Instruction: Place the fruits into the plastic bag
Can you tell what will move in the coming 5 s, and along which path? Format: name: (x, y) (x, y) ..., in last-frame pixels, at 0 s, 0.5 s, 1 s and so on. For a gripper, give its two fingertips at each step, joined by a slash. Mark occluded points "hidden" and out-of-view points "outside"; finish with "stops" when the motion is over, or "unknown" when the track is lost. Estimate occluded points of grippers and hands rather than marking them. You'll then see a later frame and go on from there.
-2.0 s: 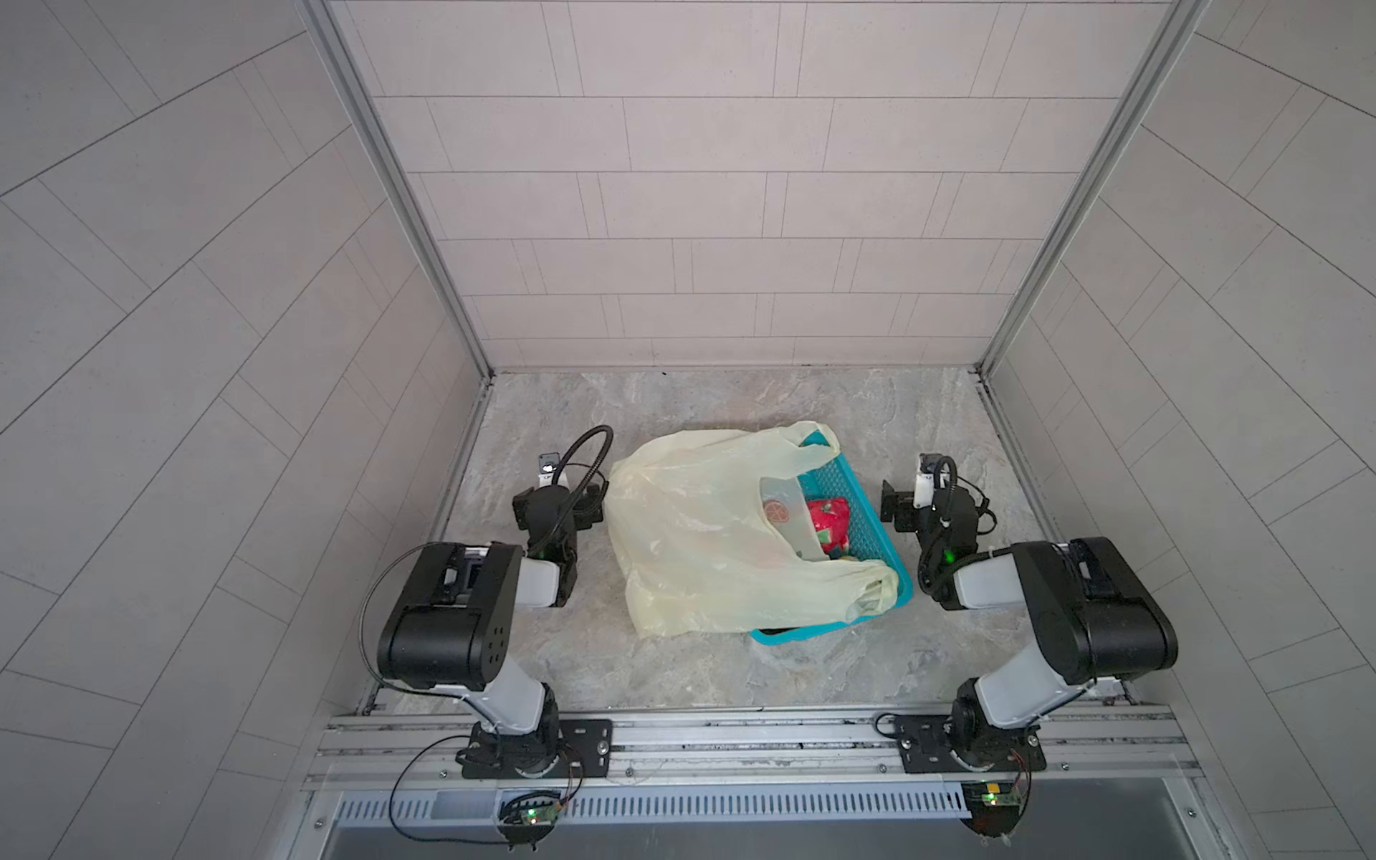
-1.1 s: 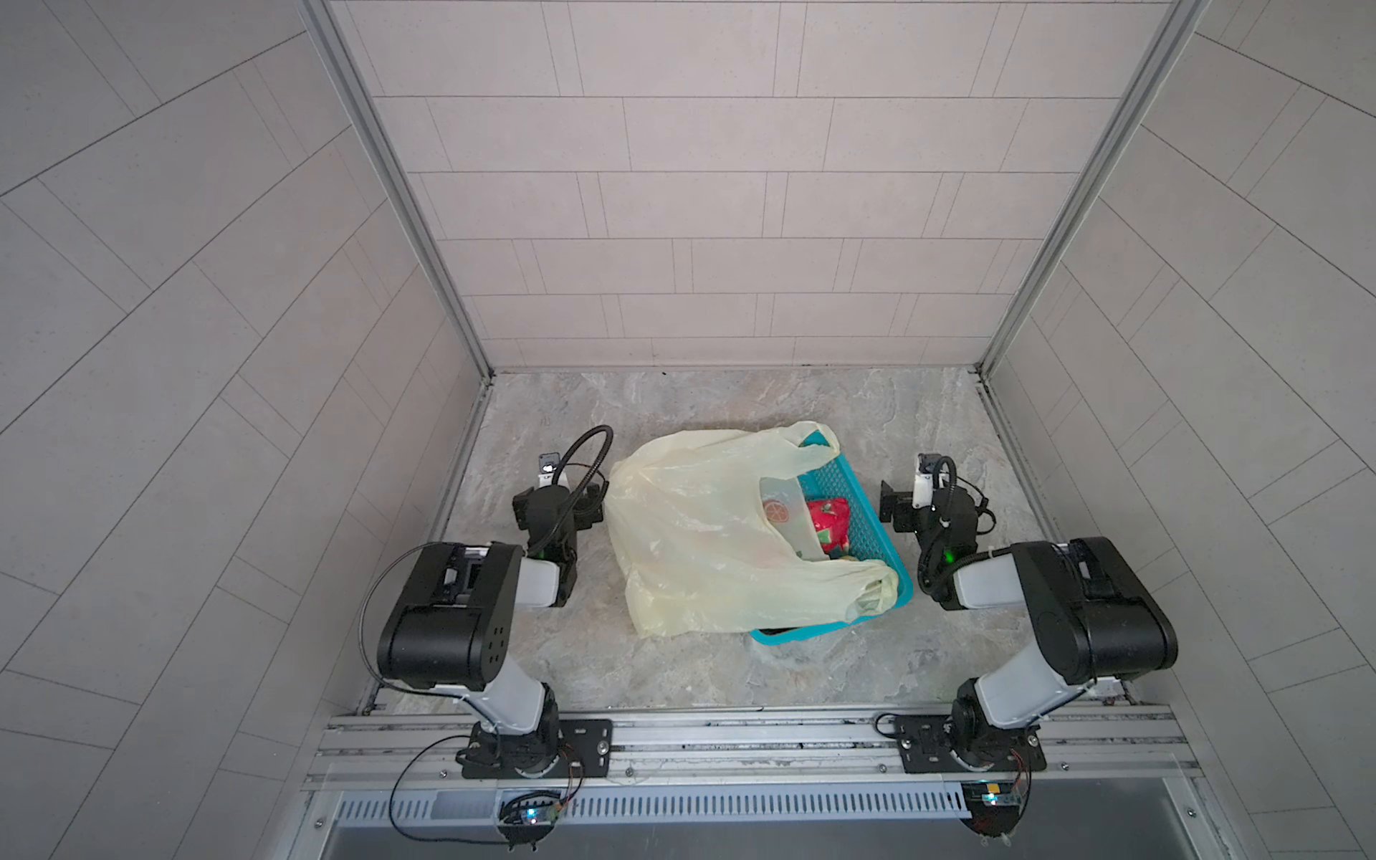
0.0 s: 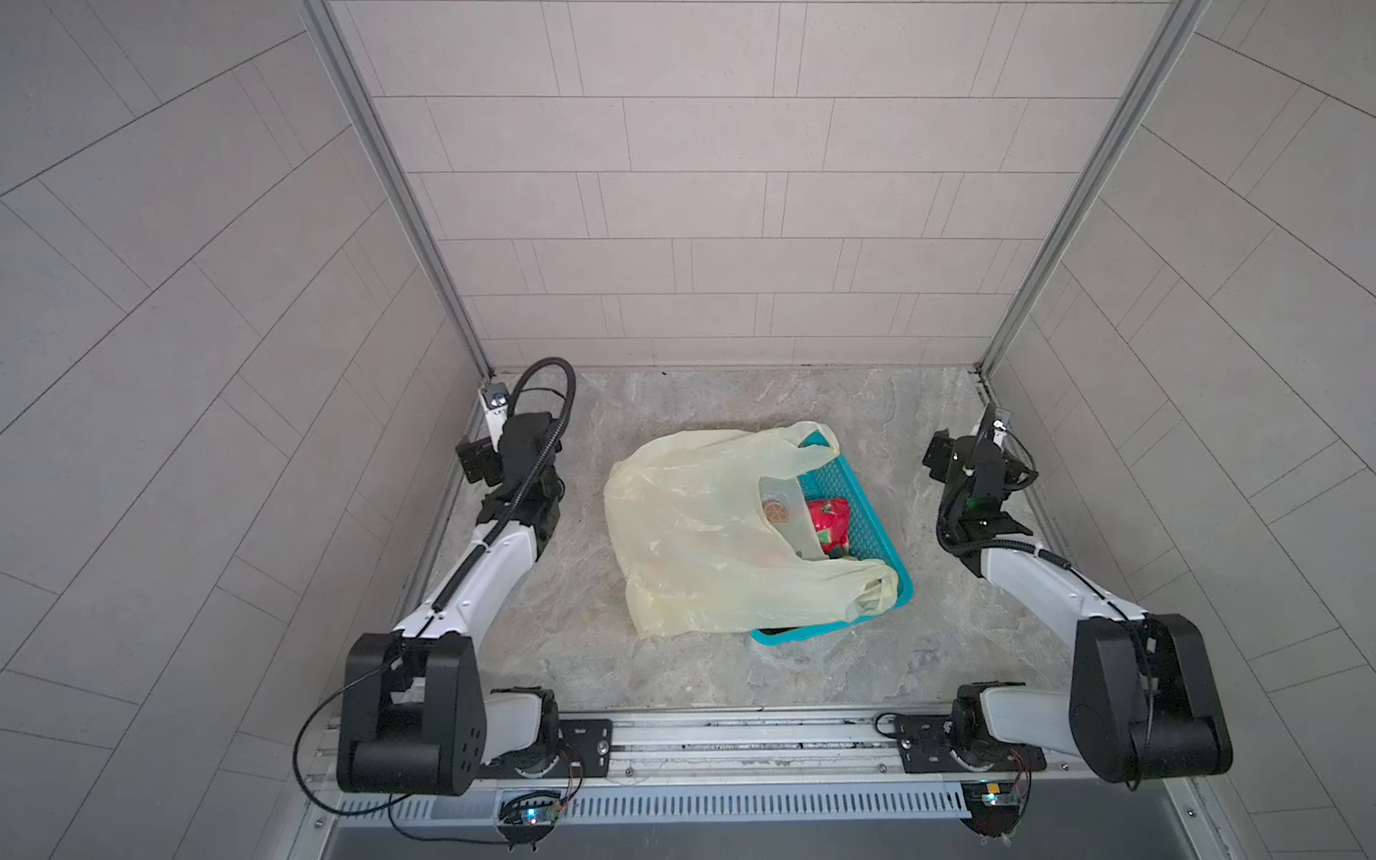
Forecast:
left gripper: (467, 471)/(490, 469) (725, 479)/(748, 479) (774, 537)/(795, 544) (779, 534)/(797, 539) (765, 528)/(774, 531) (738, 516)/(744, 519) (740, 517)/(744, 519) (744, 510)/(748, 512) (755, 501)/(759, 503) (749, 499)/(753, 502) (731, 495)/(734, 499)
right gripper: (927, 467)/(948, 471) (869, 471)/(890, 473) (879, 531)/(884, 507) (872, 536)/(875, 511) (869, 536)/(869, 508) (841, 534)/(828, 504) (813, 559)/(774, 526) (801, 566)/(760, 538) (800, 567)/(757, 539) (803, 559)/(761, 528) (809, 548)/(768, 515)

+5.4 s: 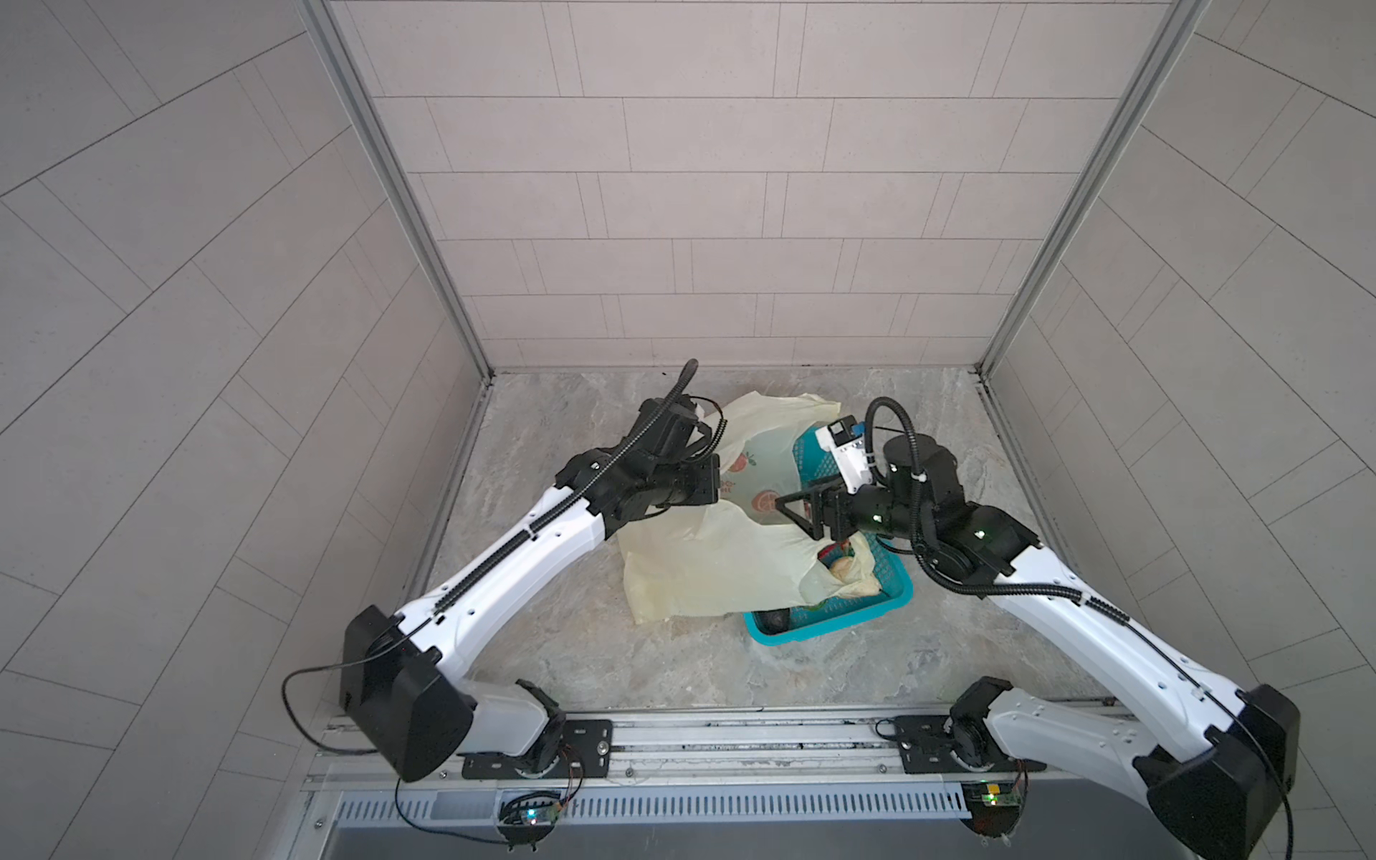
pale yellow plastic bag: (731, 512) (721, 500) (713, 499) stops
green fruit: hidden (808, 587) (808, 587) (808, 587) (809, 587) (812, 585) (826, 558) (840, 531) (842, 500) (770, 482) hidden
left gripper: (716, 492)/(718, 497) (702, 465)/(704, 469) (695, 451)/(697, 455) (687, 449)/(690, 454) (679, 449)/(681, 454) (677, 452)/(679, 456) (677, 452)/(679, 457) (677, 453)/(679, 458) (680, 455)/(682, 459) (689, 456)/(691, 460) (691, 462)/(693, 466)
right gripper: (815, 537)/(774, 503) (859, 509)/(839, 476) (849, 535)/(838, 508) (833, 596)/(812, 566) (821, 598)/(796, 576) (824, 594)/(798, 577) (833, 576)/(811, 554) (842, 559)/(824, 532) (845, 530)/(823, 502) (778, 512)/(753, 486) (718, 522)/(697, 494)

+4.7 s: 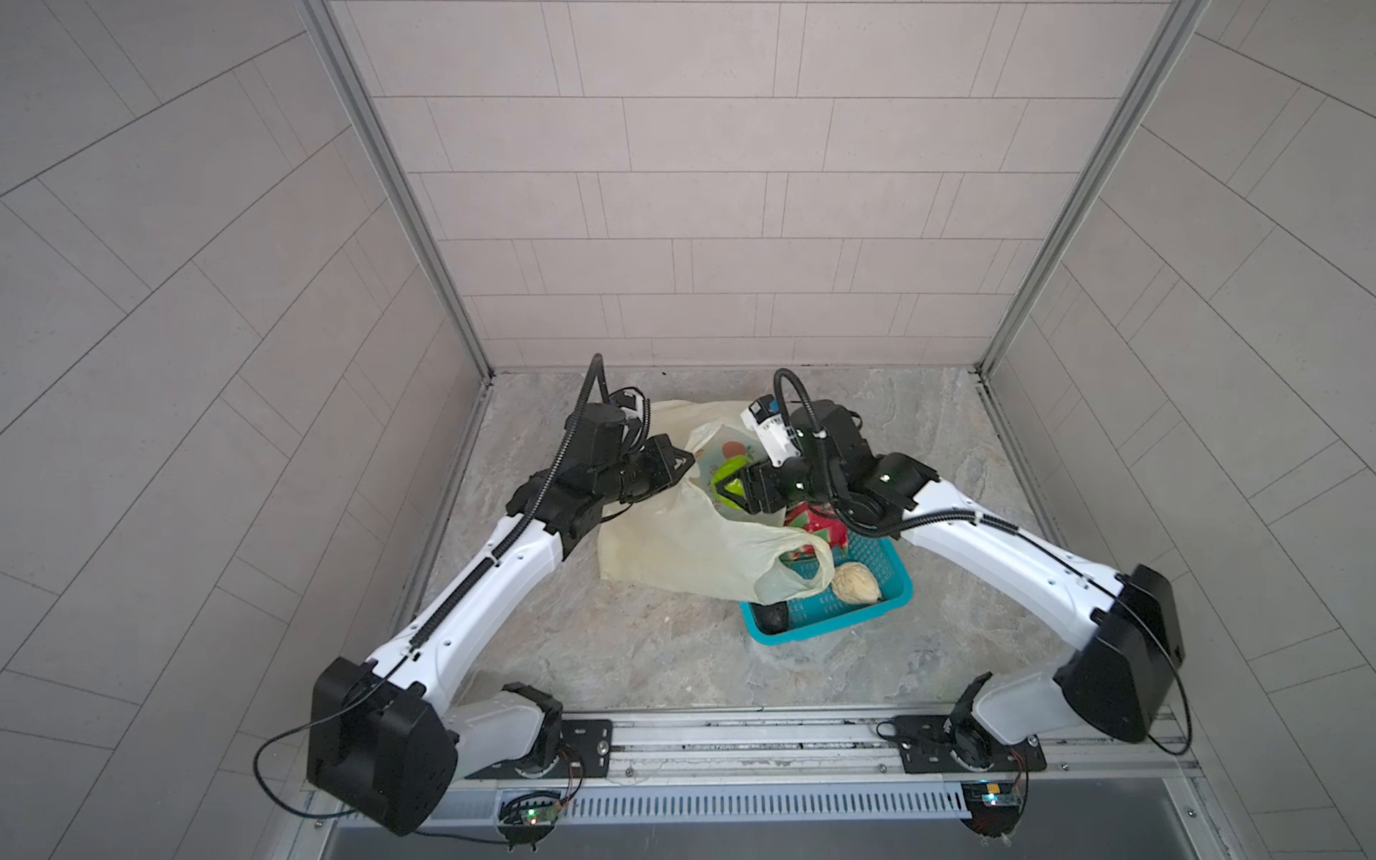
green fruit: (735, 479) hidden hidden (705, 516) (719, 507) hidden hidden hidden hidden hidden hidden
left gripper: (692, 456)/(694, 460) (690, 464)/(692, 469) (677, 467)/(679, 471) (673, 480)/(675, 485) (673, 483)/(675, 487) (668, 477)/(670, 481) (668, 477)/(670, 481) (666, 475)/(668, 480) stops
right gripper: (744, 510)/(718, 484) (705, 529)/(686, 499) (705, 531)/(688, 507) (712, 539)/(686, 516) (730, 529)/(702, 507) (700, 537)/(679, 516) (718, 538)/(689, 515) (786, 537)/(761, 511) (851, 550)/(839, 522) (845, 584)/(835, 555) (835, 592)/(821, 563)

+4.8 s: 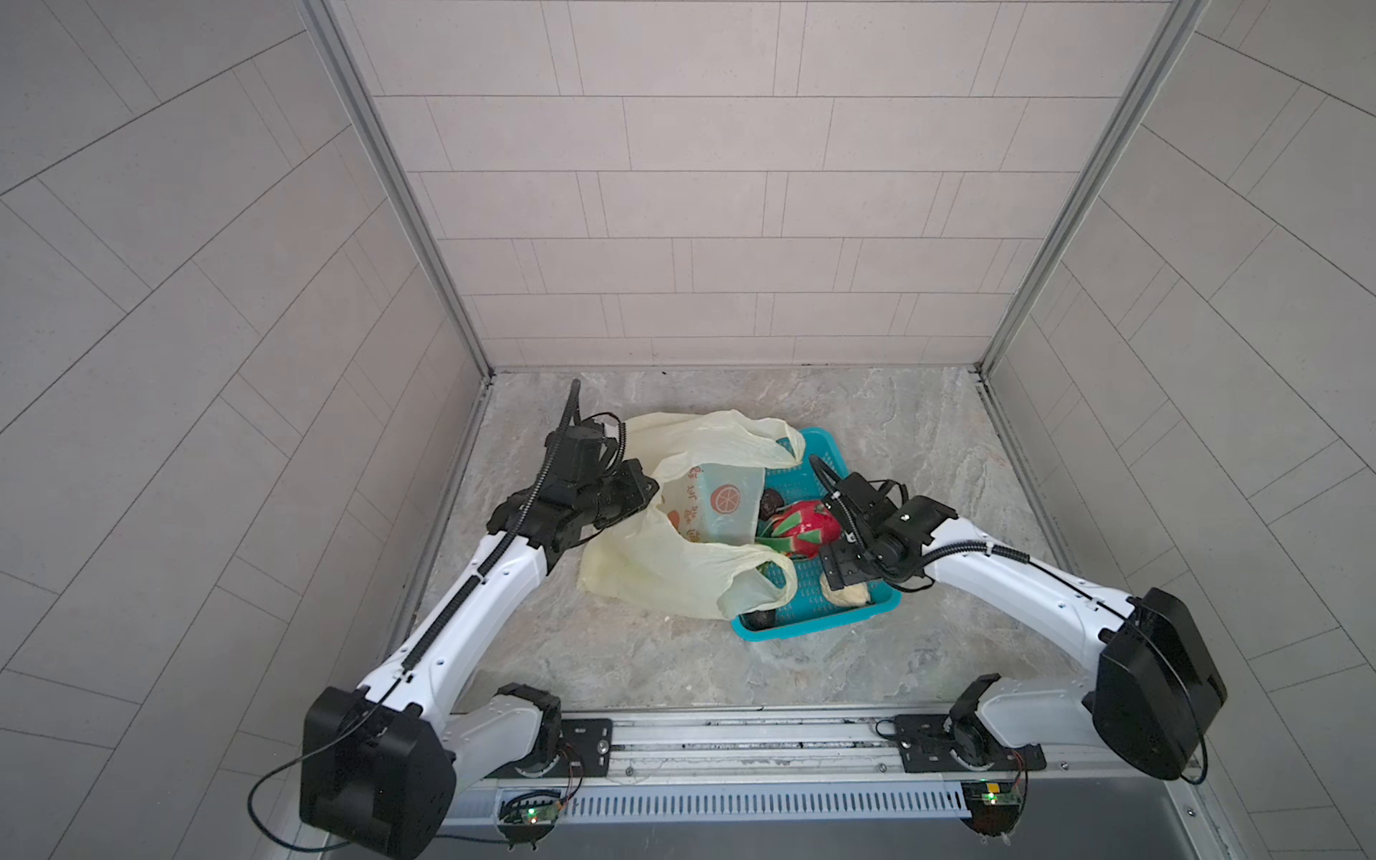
beige pear: (845, 587) (845, 587) (845, 588) (839, 581) (806, 552) (722, 527) hidden (684, 531) hidden (673, 537) (673, 537)
right gripper: (836, 591)/(823, 563) (832, 593)/(815, 563) (826, 605)/(831, 572) (825, 601)/(832, 572) (807, 578)/(787, 549) (731, 555)/(707, 527) (689, 545)/(668, 520) (714, 542)/(693, 521) (777, 538)/(756, 512) (788, 565)/(771, 538) (777, 575)/(761, 545)

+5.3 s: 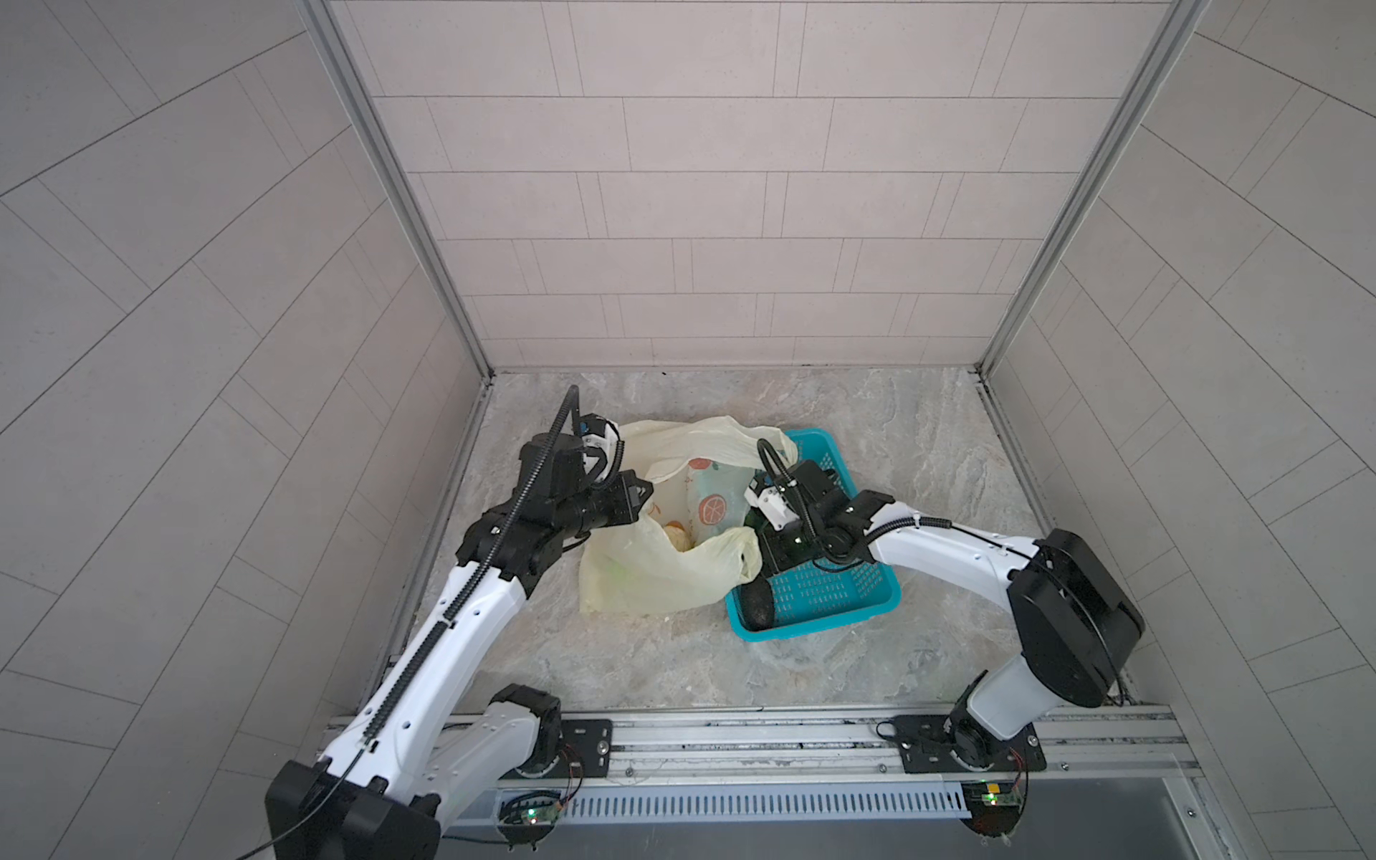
dark avocado: (757, 608) (753, 595) (753, 586) (755, 585) (761, 580) (790, 548) (751, 532) (691, 527) (684, 546) hidden hidden
right gripper: (765, 576)/(748, 544) (770, 567)/(752, 540) (777, 564)/(760, 540) (783, 568)/(768, 545) (777, 585)/(756, 563) (798, 571)/(776, 541) (758, 560)/(734, 527) (700, 558)/(672, 524) (697, 570)/(667, 540) (734, 561)/(705, 536) (795, 539)/(778, 507)

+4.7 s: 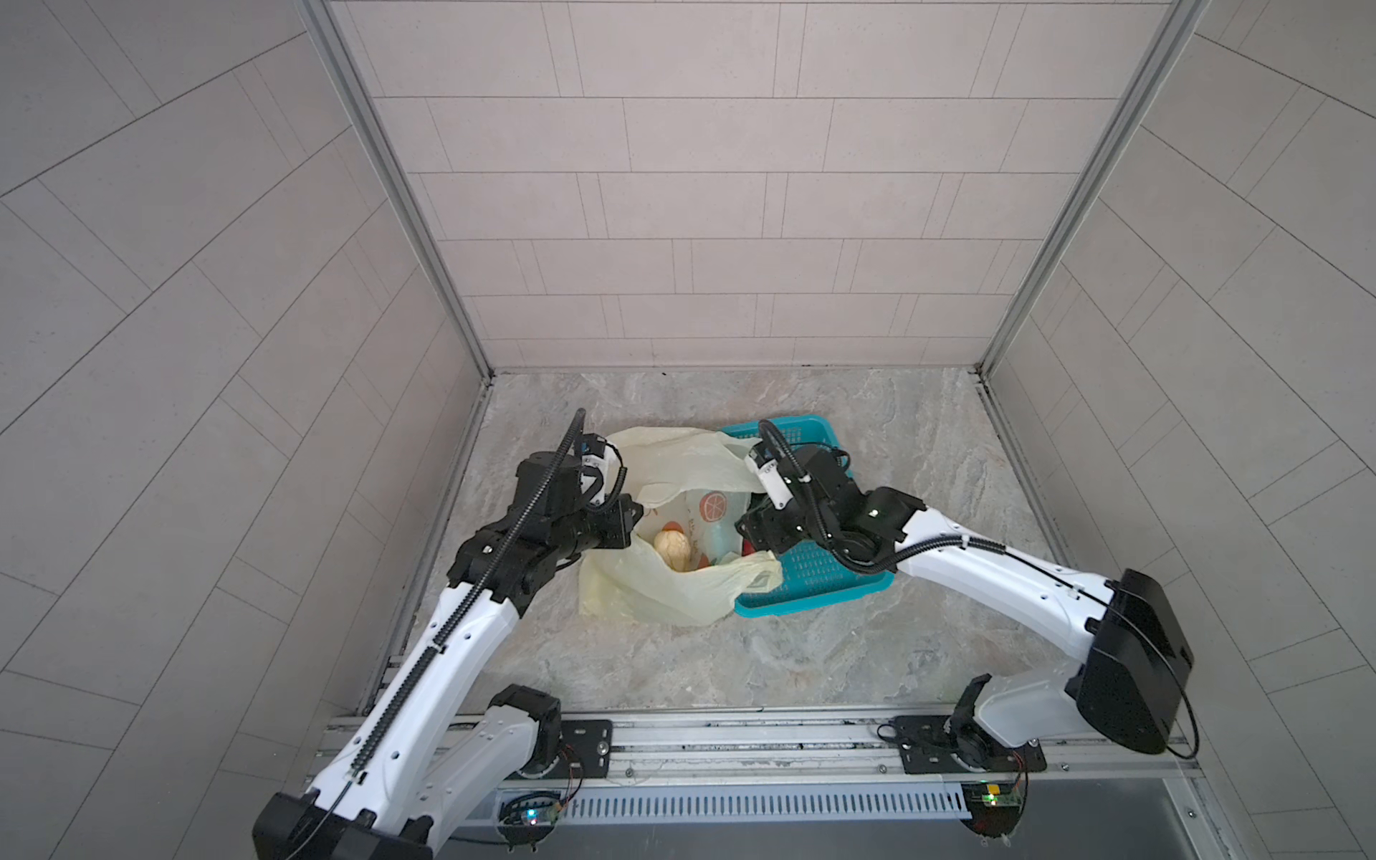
small red apple: (753, 544) hidden hidden hidden (806, 555) (804, 557) (804, 559) (793, 503) (701, 488) (679, 533) (682, 537)
right gripper: (761, 553)/(735, 525) (826, 527)/(815, 492) (792, 543)/(774, 516) (786, 551)/(769, 527) (797, 553)/(783, 527) (802, 561)/(785, 537) (815, 563)/(789, 546) (802, 526)/(780, 494) (714, 507)/(686, 477) (692, 555)/(664, 529) (690, 548)/(664, 531)

